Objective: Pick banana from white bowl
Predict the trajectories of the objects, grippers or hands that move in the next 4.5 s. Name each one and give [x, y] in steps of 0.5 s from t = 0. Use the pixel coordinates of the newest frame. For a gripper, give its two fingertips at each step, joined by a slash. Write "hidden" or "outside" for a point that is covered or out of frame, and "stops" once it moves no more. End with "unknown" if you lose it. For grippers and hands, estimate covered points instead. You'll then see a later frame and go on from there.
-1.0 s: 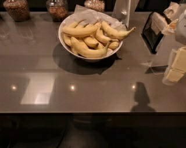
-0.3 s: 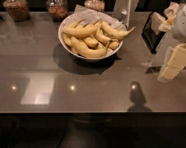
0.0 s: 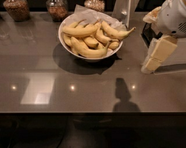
yellow banana: [80, 31] [80, 31] [80, 31] [80, 31] [80, 31] [81, 31] [85, 30] [91, 26] [96, 22] [101, 30]
robot gripper with beige fingers: [146, 72]/[144, 20] [120, 58]/[120, 10] [98, 47]/[98, 6] [86, 43]/[87, 9] [80, 40]/[81, 15] [82, 38]/[83, 25] [87, 37]/[88, 25] [94, 33]/[94, 22] [100, 31]/[99, 19] [108, 40]/[107, 26]

